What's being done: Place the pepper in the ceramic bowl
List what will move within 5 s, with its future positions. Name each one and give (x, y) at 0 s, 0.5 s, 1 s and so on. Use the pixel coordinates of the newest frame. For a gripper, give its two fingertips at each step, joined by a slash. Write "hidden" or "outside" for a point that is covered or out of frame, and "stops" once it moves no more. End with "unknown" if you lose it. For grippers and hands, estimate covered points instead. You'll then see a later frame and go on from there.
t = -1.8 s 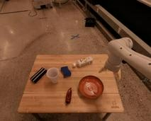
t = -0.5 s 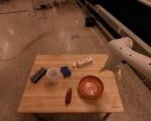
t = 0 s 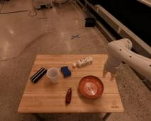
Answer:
robot's right gripper: (111, 80)/(101, 76) (111, 80)/(102, 76) (111, 80)/(101, 76) (113, 83)/(104, 79) (114, 84)/(104, 80) (112, 84)/(103, 80) (109, 86)/(100, 82) (111, 86)/(102, 82) (111, 86)/(101, 82) (108, 87)/(99, 83) (112, 86)/(102, 83)

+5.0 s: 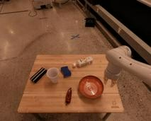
robot's right gripper: (112, 86)/(102, 83) (109, 86)/(100, 83) (107, 86)/(97, 83) (105, 87)/(95, 84) (104, 89)/(94, 87) (101, 90)/(92, 87) (103, 91)/(94, 88) (100, 91)/(90, 89) (96, 93)/(86, 91) (93, 95)/(84, 92) (92, 97)/(83, 94)

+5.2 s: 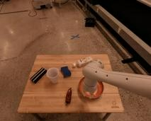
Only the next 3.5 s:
robot's right gripper: (90, 97)/(81, 94) (87, 99)/(78, 96) (85, 100)/(76, 97) (84, 100)/(74, 97) (80, 100)/(71, 98) (79, 99)/(70, 97) (83, 99)/(67, 95) (74, 98)/(56, 97)

